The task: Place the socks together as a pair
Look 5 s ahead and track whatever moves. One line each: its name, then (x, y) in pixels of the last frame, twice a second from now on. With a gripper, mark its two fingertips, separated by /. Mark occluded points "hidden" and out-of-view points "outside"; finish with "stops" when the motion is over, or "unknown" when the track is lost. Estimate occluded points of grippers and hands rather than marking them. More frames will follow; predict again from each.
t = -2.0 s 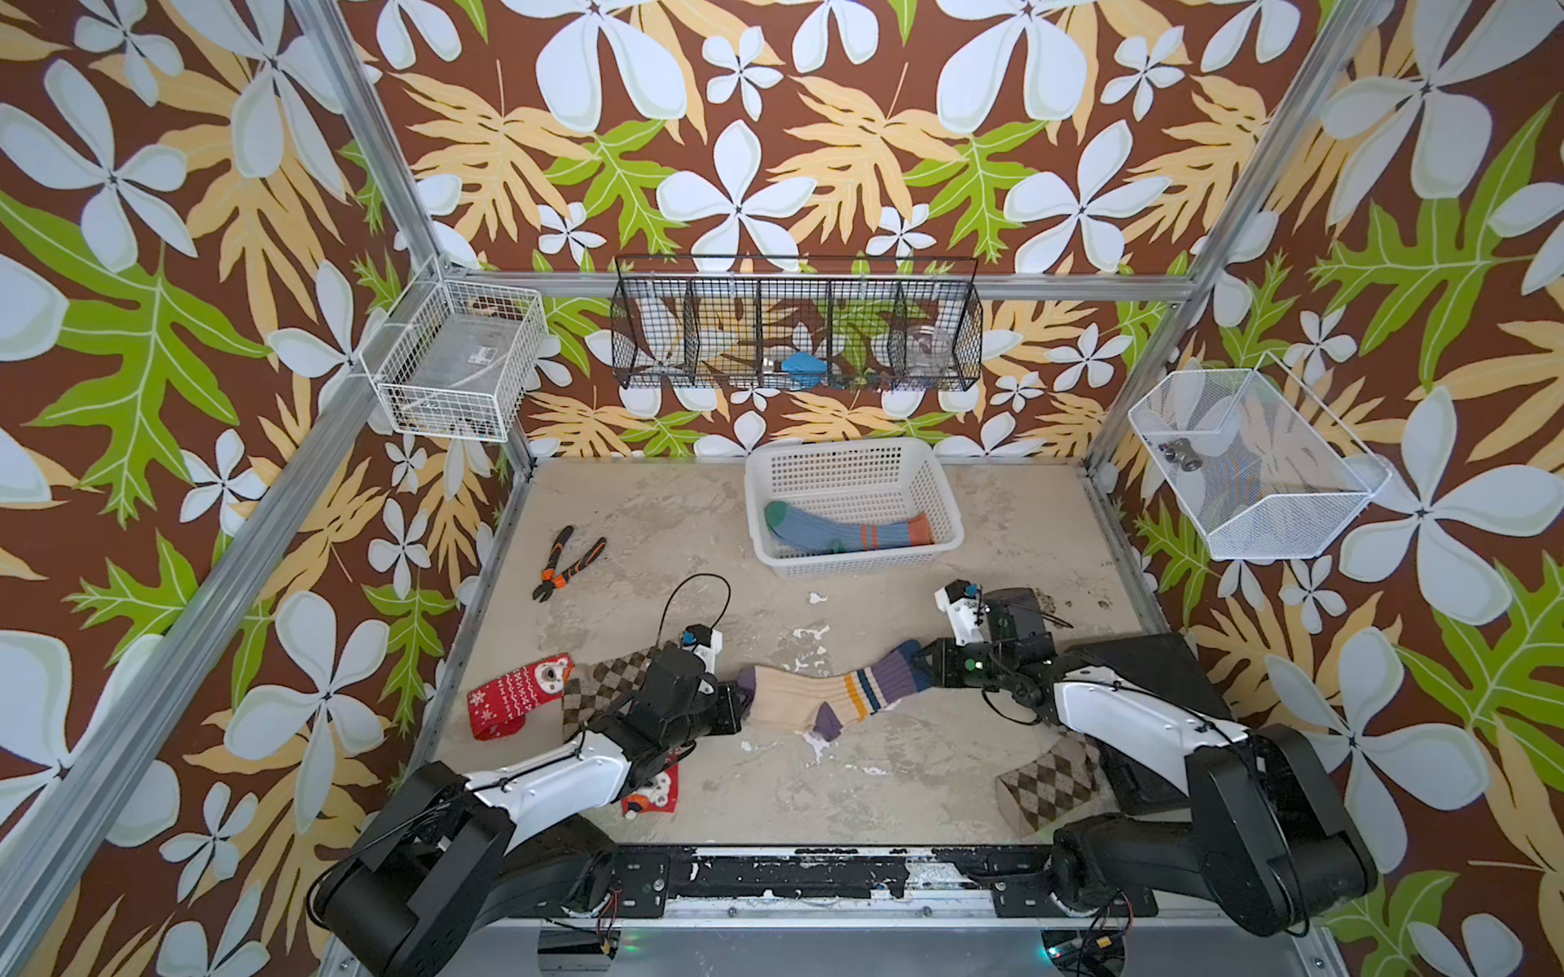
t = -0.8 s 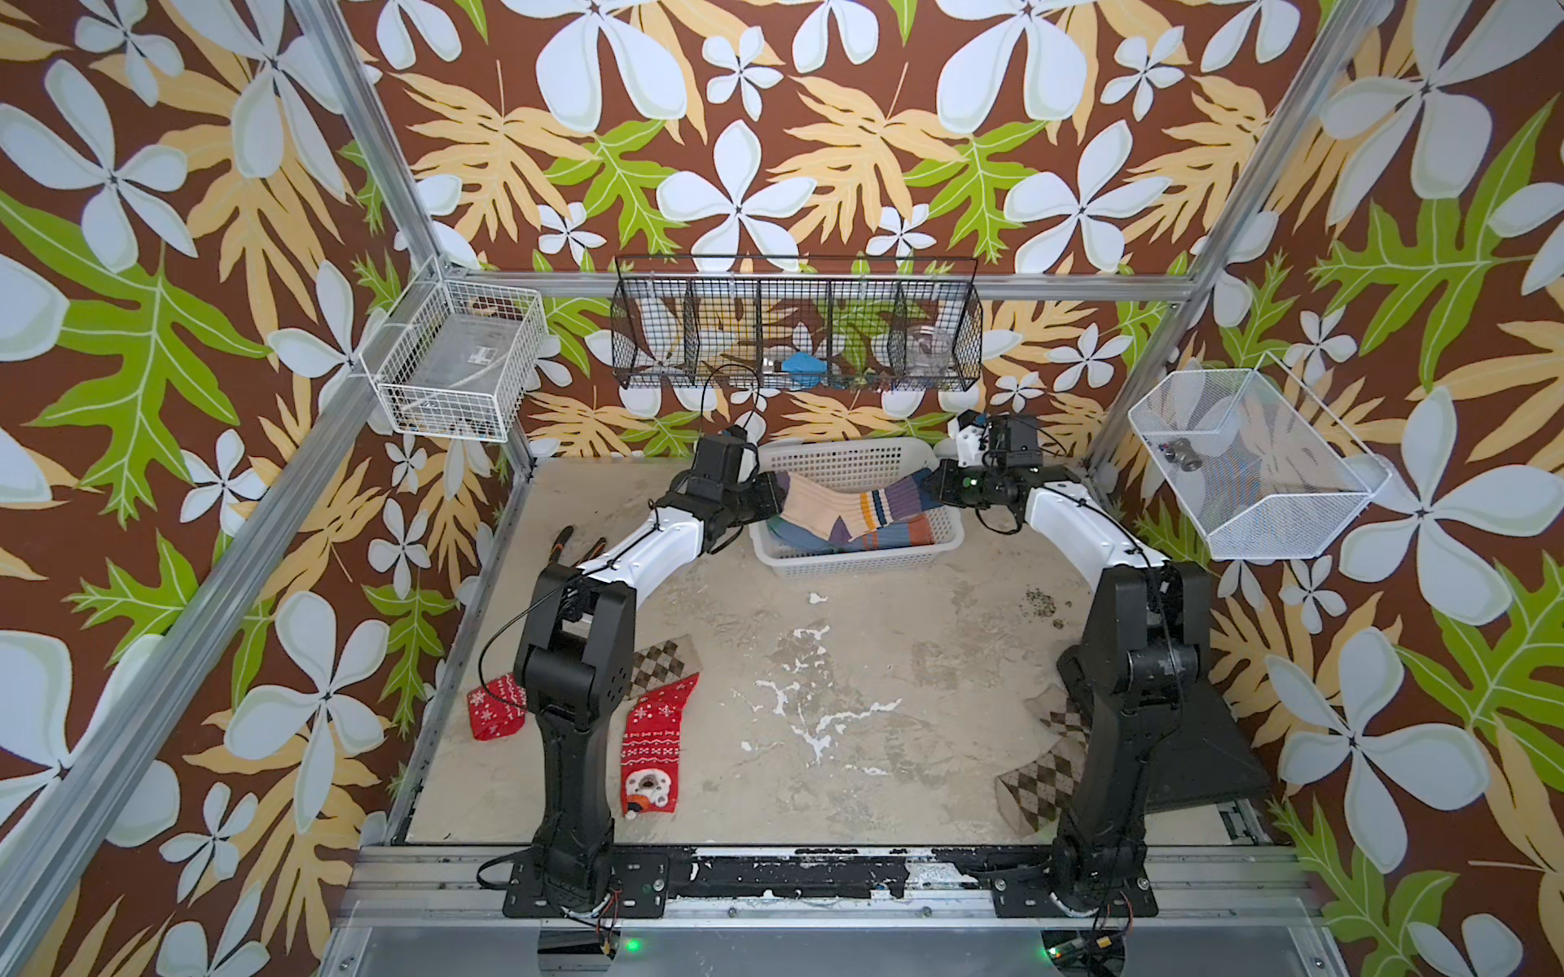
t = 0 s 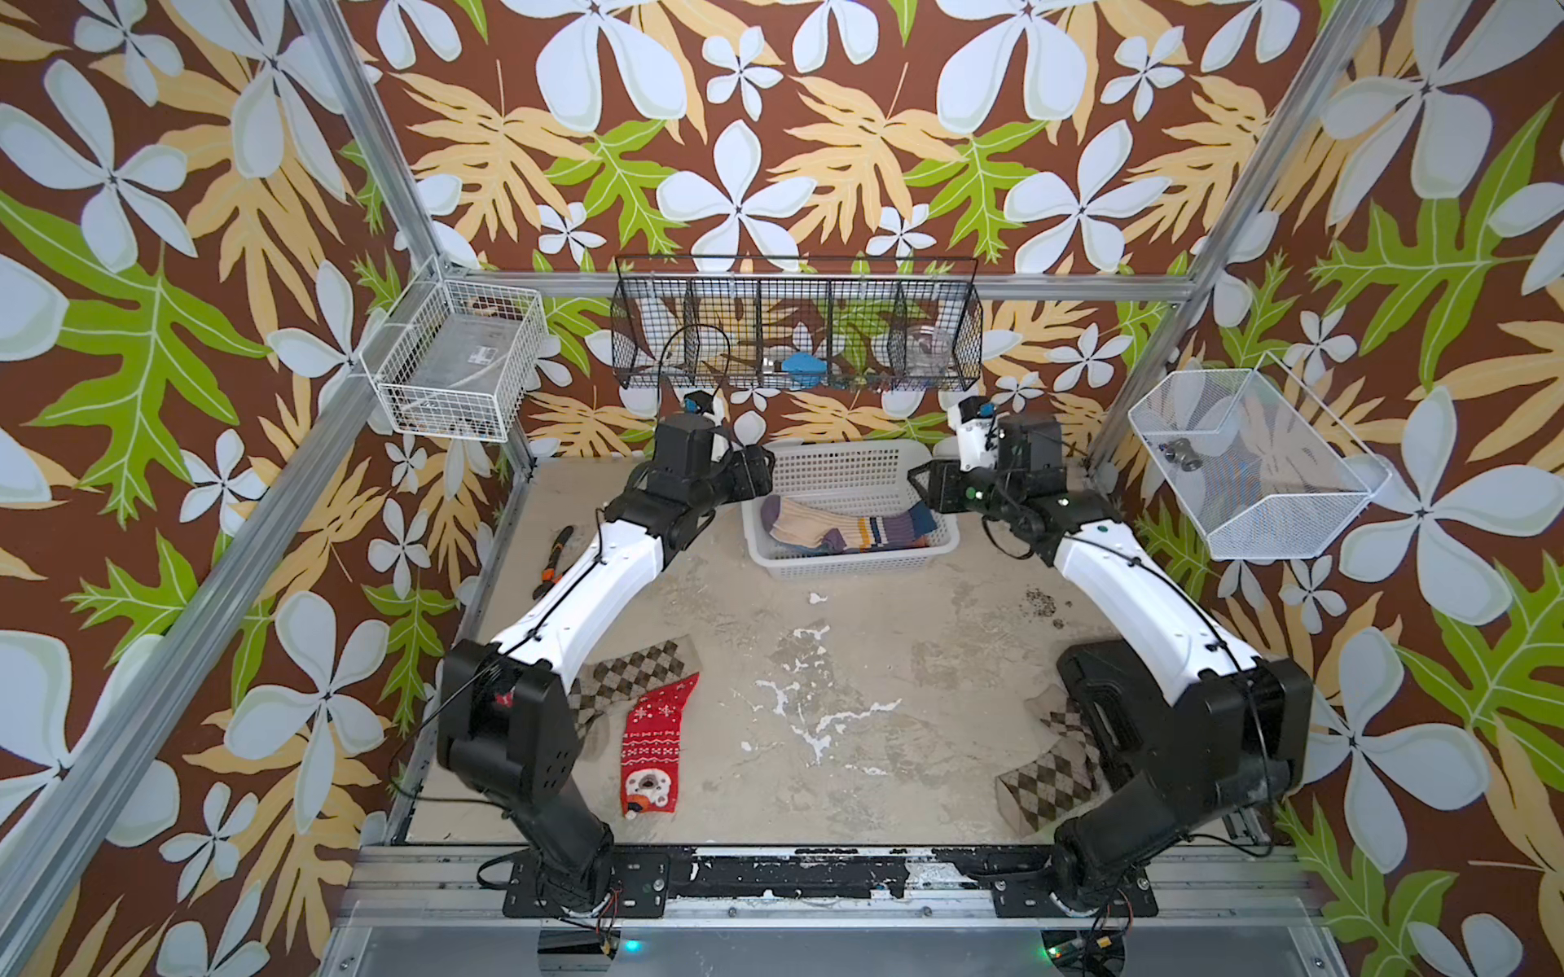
red Christmas sock: (653, 745) (653, 745) (653, 745) (653, 745) (672, 726) (758, 710) (784, 708) (783, 708) (784, 705) (807, 690) (831, 674)
brown argyle sock: (621, 681) (621, 681) (621, 681) (617, 681) (616, 677) (645, 670) (655, 669) stops
robot's left gripper: (731, 468)/(774, 459) (690, 671)/(729, 663) (687, 716)/(722, 707) (694, 705)/(730, 696) (661, 729)/(700, 716) (798, 696)/(837, 693) (779, 646)/(816, 641) (706, 666)/(742, 655) (680, 662)/(713, 650) (632, 670)/(658, 652) (541, 678)/(582, 625)
robot's right gripper: (908, 477)/(931, 475) (835, 665)/(854, 658) (835, 681)/(852, 672) (841, 680)/(858, 671) (851, 693)/(868, 682) (879, 677)/(897, 670) (876, 712)/(895, 705) (830, 747)/(848, 737) (840, 730)/(841, 730) (901, 678)/(916, 675) (898, 669)/(921, 662)

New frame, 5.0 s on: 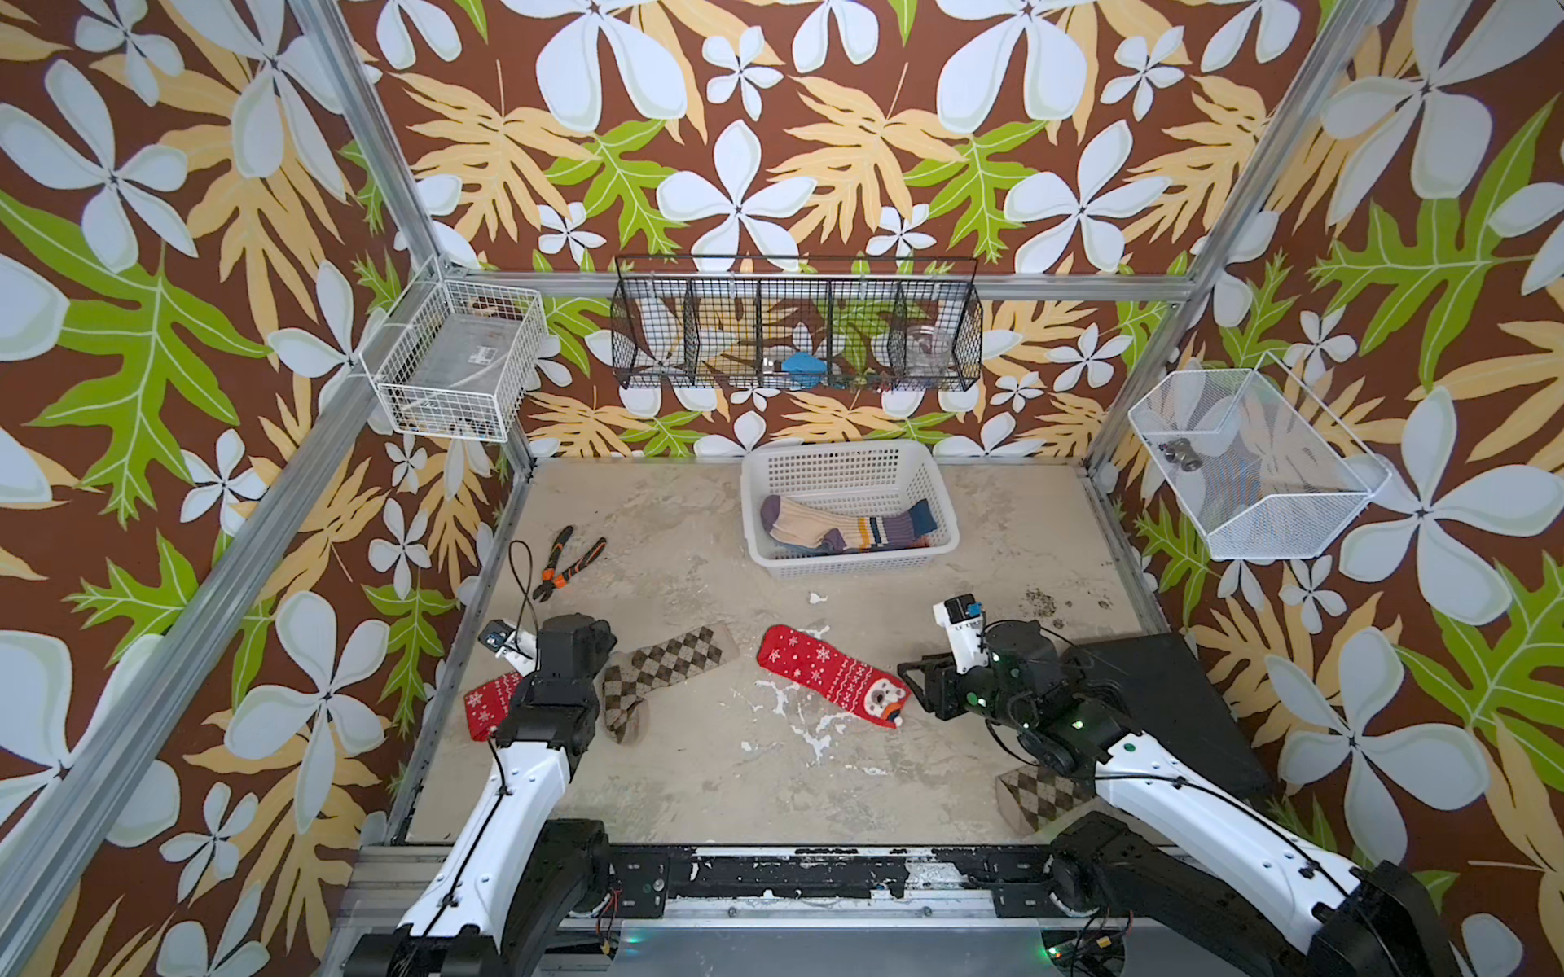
red Christmas sock: (518, 696) (525, 689) (533, 681) (616, 663) (721, 699) (739, 715) (753, 720) (757, 719) (776, 720) (808, 717) (818, 712)
robot's left gripper: (541, 678)/(582, 625) (543, 710)/(560, 679) (567, 673)/(567, 671) (643, 659)/(645, 657) (751, 705)/(752, 705) (804, 737)/(832, 731) (715, 659)/(768, 648) (664, 707)/(719, 689) (673, 716)/(727, 703) (710, 728)/(751, 726) (742, 731)/(744, 731)
robot's right gripper: (898, 669)/(921, 662) (893, 679)/(912, 672) (893, 678)/(910, 672) (891, 666)/(908, 661) (900, 655)/(918, 651) (901, 665)/(921, 663) (840, 713)/(860, 707) (808, 725)/(827, 719) (848, 714)/(848, 714) (893, 711)/(893, 711) (893, 707)/(893, 707)

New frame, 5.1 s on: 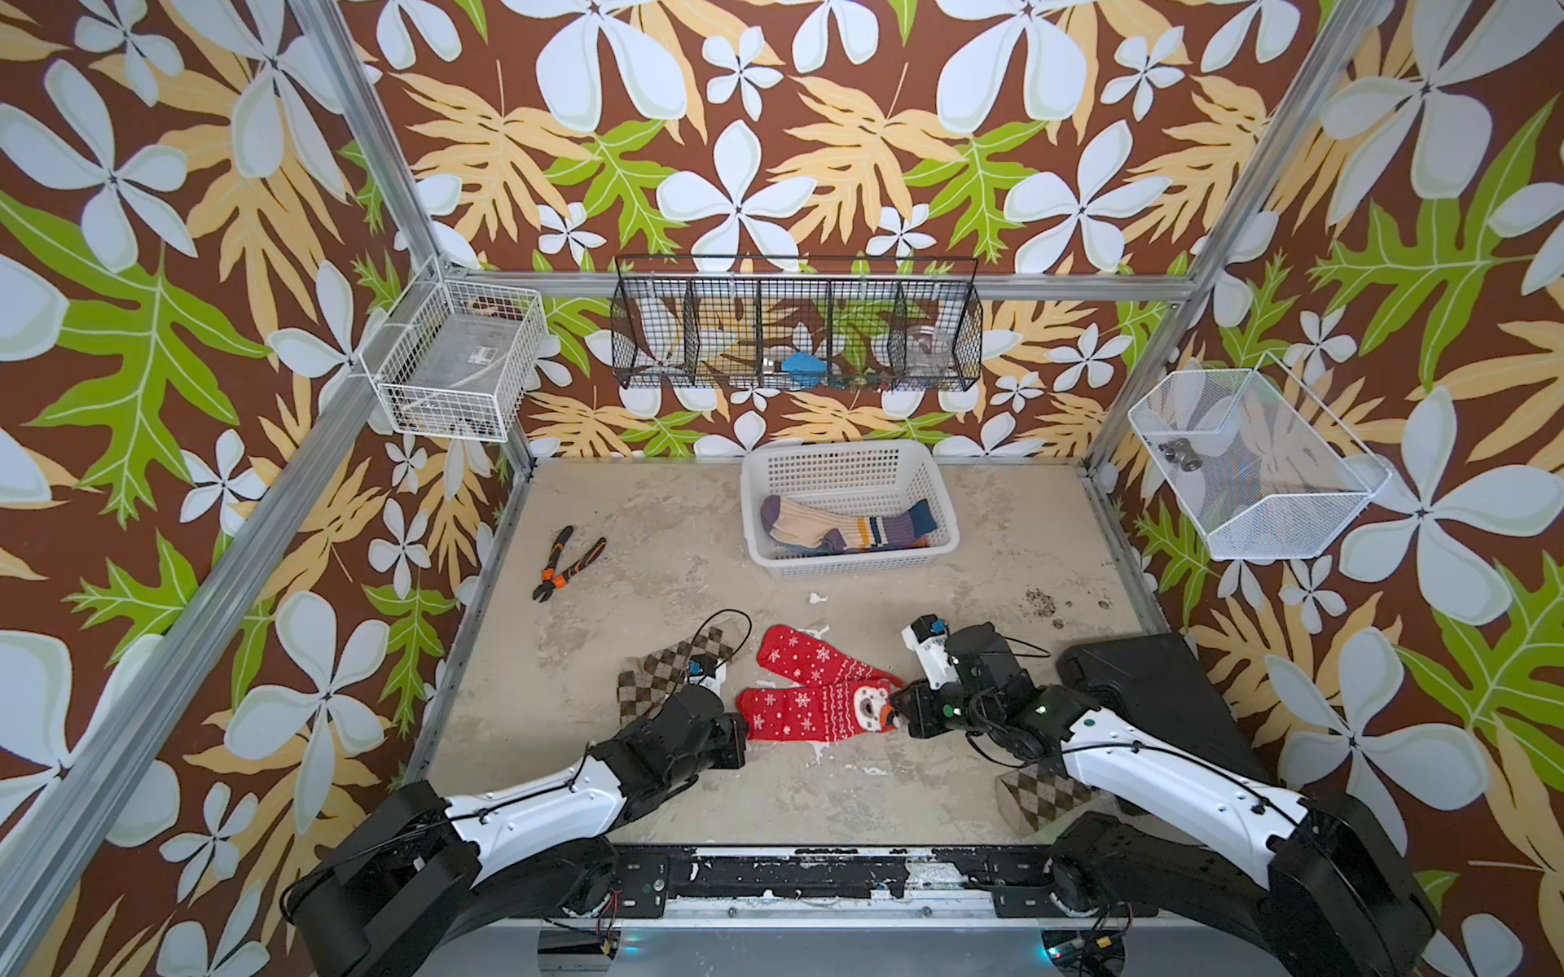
red Christmas sock: (831, 674) (832, 669) (834, 669) (836, 669) (835, 664) (831, 638) (836, 571) (868, 596) (859, 681) (826, 696) (821, 696)
red Christmas sock: (819, 711) (831, 682) (834, 676) (838, 669) (839, 660) (843, 608) (845, 567) (871, 594) (861, 678) (828, 696) (821, 696)
robot's left gripper: (745, 726)/(747, 725) (780, 628)/(782, 628) (777, 640)/(779, 640) (753, 641)/(782, 643) (777, 640)/(778, 640) (791, 580)/(793, 580) (817, 511)/(819, 511) (883, 544)/(885, 544) (826, 624)/(828, 624) (763, 675)/(764, 675) (727, 667)/(756, 665)
robot's right gripper: (891, 701)/(891, 701) (893, 677)/(893, 677) (912, 699)/(912, 699) (902, 705)/(933, 704) (900, 695)/(906, 695) (900, 574)/(900, 574) (893, 599)/(910, 596) (932, 620)/(954, 620) (940, 629)/(960, 630) (894, 692)/(913, 691) (890, 703)/(903, 704)

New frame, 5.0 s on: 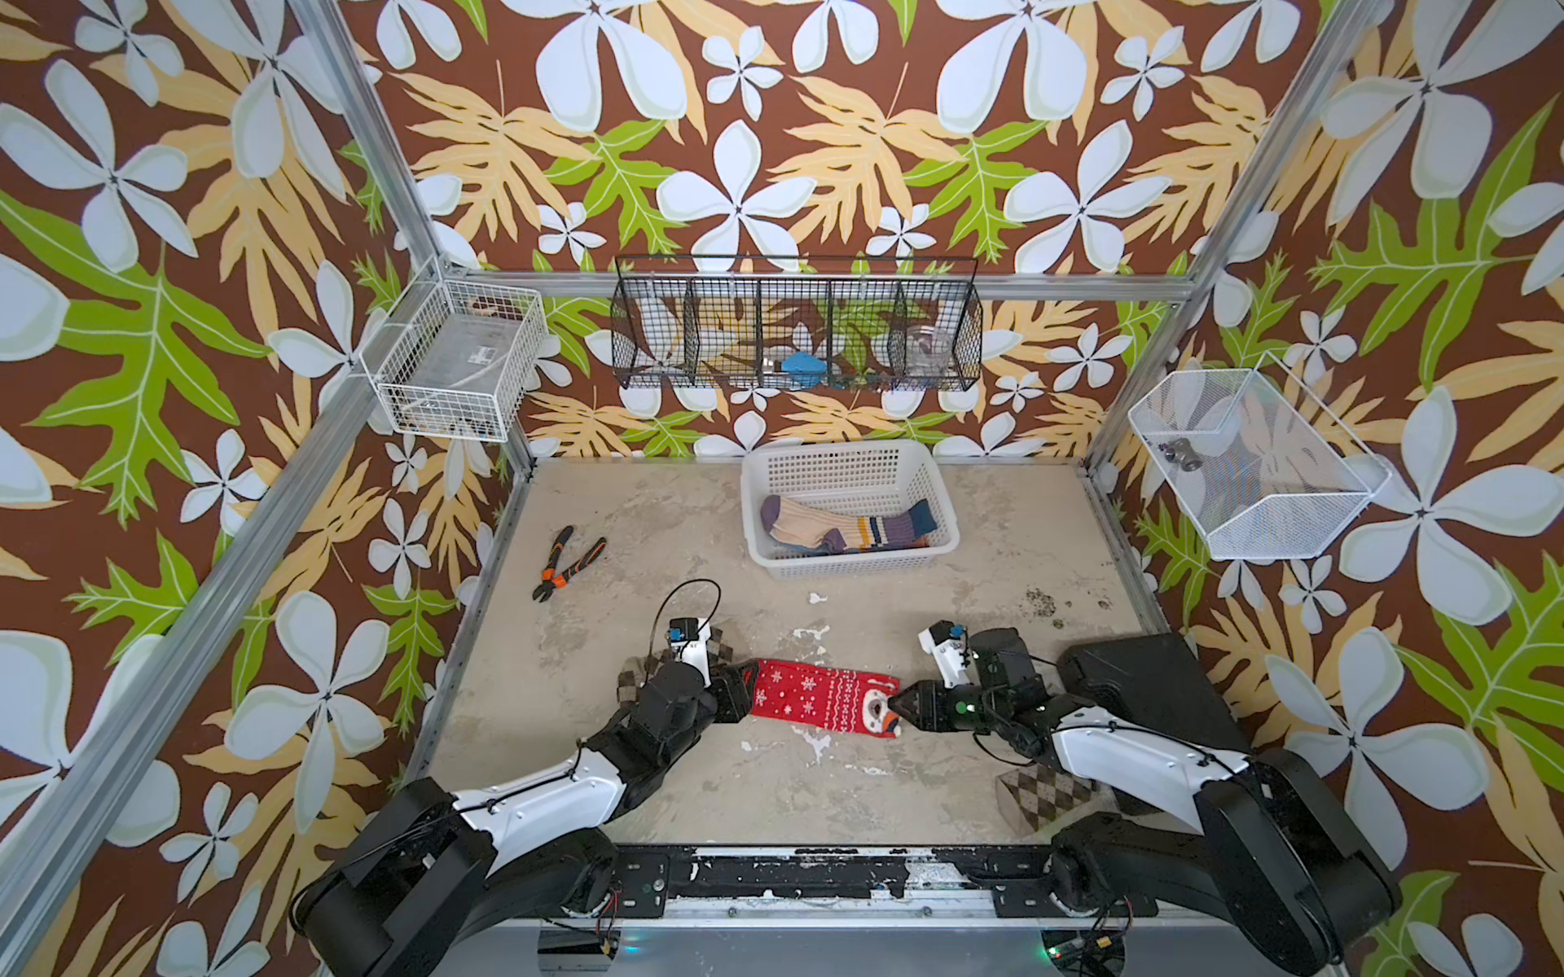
red Christmas sock: (821, 696) (816, 691) (816, 693) (821, 691) (831, 683) (846, 616) (856, 502) (849, 501) (844, 515) stops
red Christmas sock: (821, 696) (816, 689) (816, 690) (821, 688) (831, 681) (846, 614) (856, 500) (849, 499) (844, 513) stops
robot's left gripper: (727, 667)/(756, 665) (722, 670)/(753, 670) (729, 686)/(760, 687) (748, 686)/(753, 686) (760, 677)/(762, 677) (790, 601)/(793, 601) (790, 481)/(793, 481) (794, 487)/(796, 487) (788, 500)/(804, 500) (757, 461)/(787, 459) (884, 667)/(913, 684)
robot's right gripper: (890, 703)/(903, 704) (890, 668)/(891, 668) (883, 695)/(905, 694) (886, 694)/(888, 694) (898, 673)/(899, 673) (903, 607)/(903, 607) (913, 483)/(913, 483) (891, 490)/(891, 490) (890, 501)/(904, 503) (913, 521)/(938, 520) (1011, 601)/(1037, 610)

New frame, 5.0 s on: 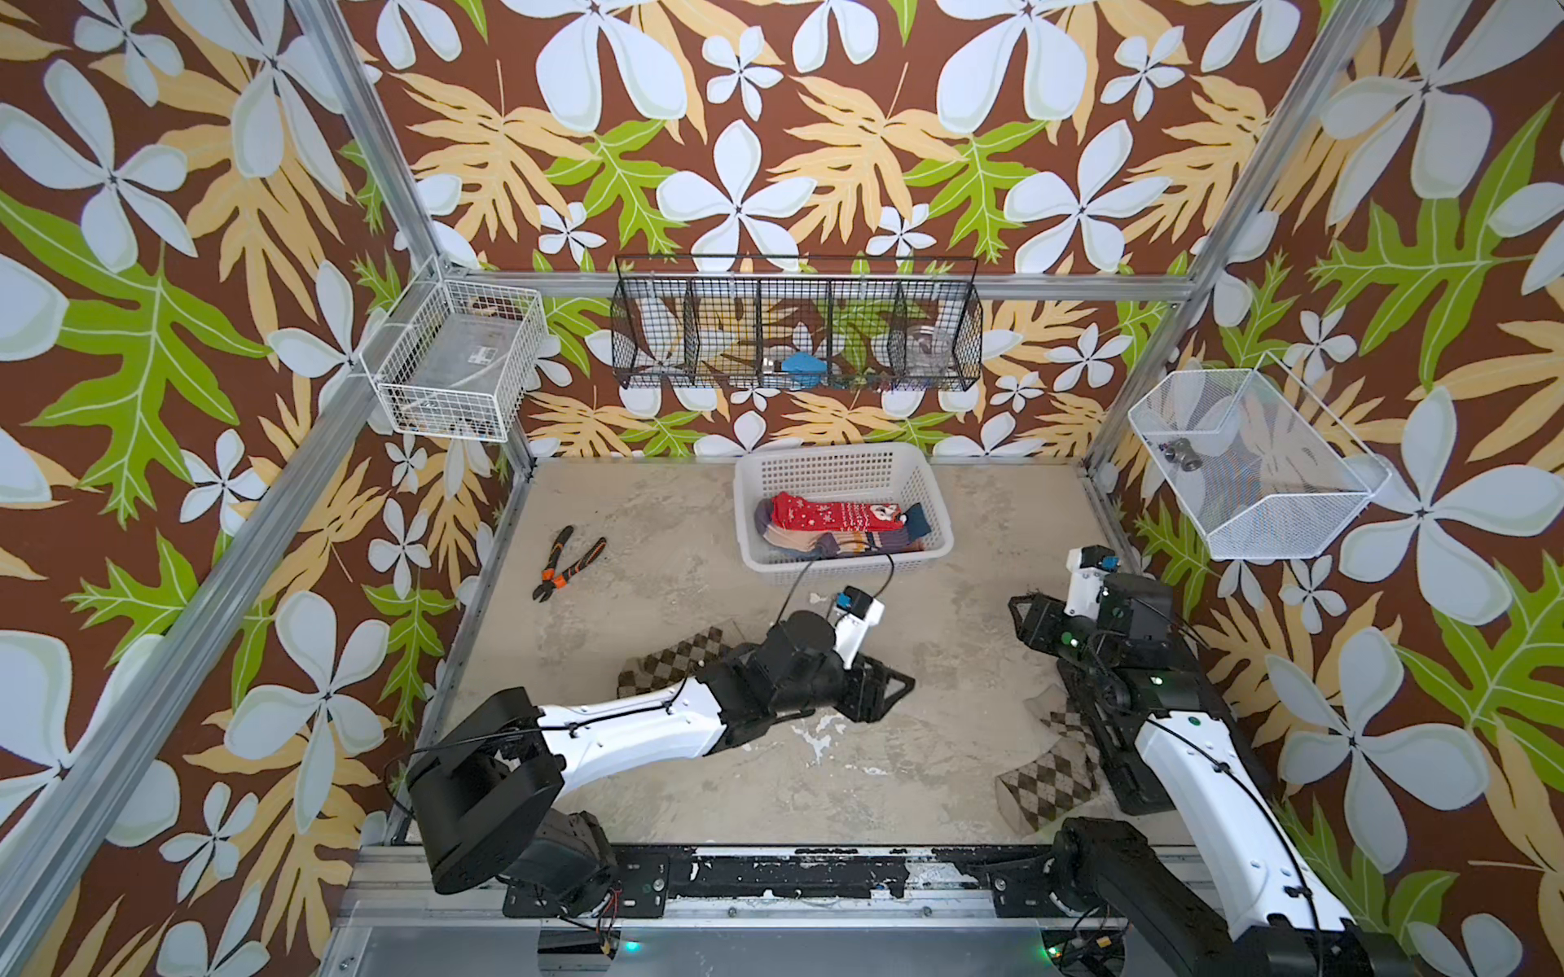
brown argyle sock: (1056, 767) (1056, 767) (1056, 767) (1054, 764) (1030, 748) (923, 691) (884, 679) (878, 679) (871, 689) (876, 655) (875, 631)
robot's left gripper: (884, 667)/(913, 684) (964, 761)/(994, 785) (997, 779)/(1023, 799) (1004, 783)/(1018, 794) (955, 741)/(956, 742) (829, 684)/(830, 684) (782, 658)/(799, 663) (761, 680)/(778, 685) (744, 678)/(761, 682) (709, 650)/(726, 650) (707, 648)/(725, 648)
robot's right gripper: (1011, 601)/(1037, 610) (1047, 589)/(1065, 600) (1051, 590)/(1068, 599) (1050, 590)/(1066, 599) (1044, 589)/(1057, 596) (983, 599)/(994, 603) (944, 625)/(963, 629) (945, 641)/(970, 646) (914, 646)/(914, 646) (847, 613)/(847, 613) (878, 579)/(878, 579)

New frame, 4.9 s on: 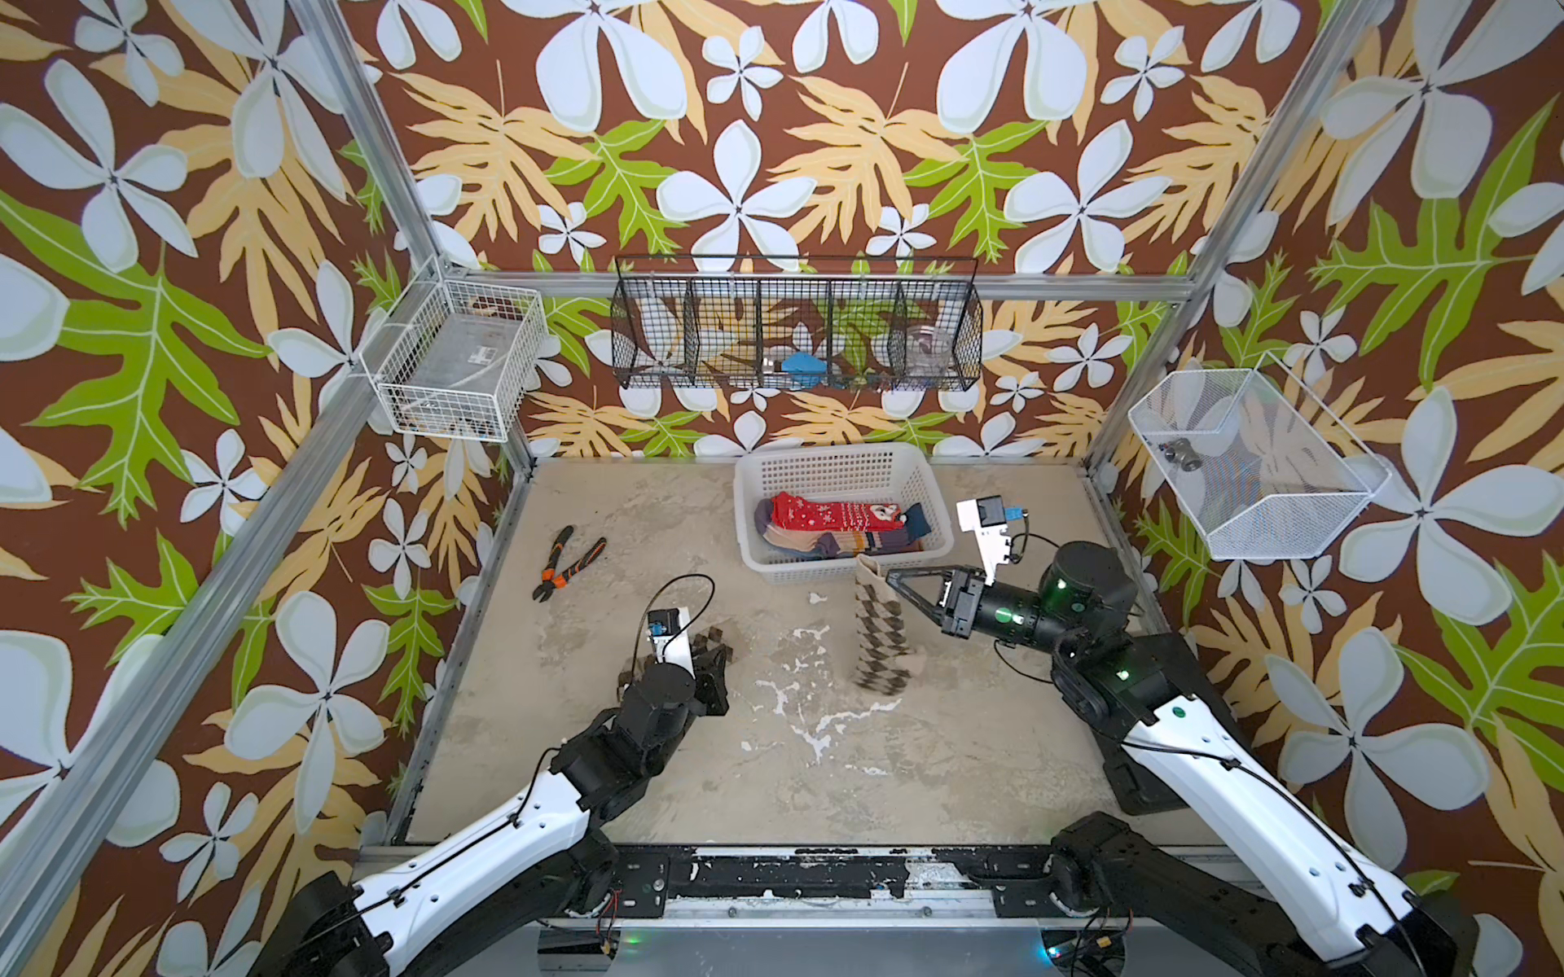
brown argyle sock: (880, 628) (814, 665) (873, 711) (905, 719) (907, 718) (910, 715) (888, 696) (856, 675) stops
robot's left gripper: (707, 649)/(724, 648) (696, 645)/(714, 644) (702, 652)/(720, 651) (743, 677)/(768, 681) (823, 757)/(849, 771) (836, 767)/(847, 772) (795, 722)/(797, 722) (718, 646)/(757, 650) (658, 660)/(690, 650) (676, 670)/(708, 660) (701, 683)/(731, 676)
robot's right gripper: (887, 577)/(887, 577) (828, 616)/(828, 616) (932, 646)/(932, 646) (985, 627)/(995, 637) (991, 614)/(1008, 623) (985, 619)/(1001, 626) (967, 623)/(980, 627) (918, 638)/(933, 638) (790, 658)/(806, 651) (786, 646)/(803, 638) (772, 656)/(790, 648)

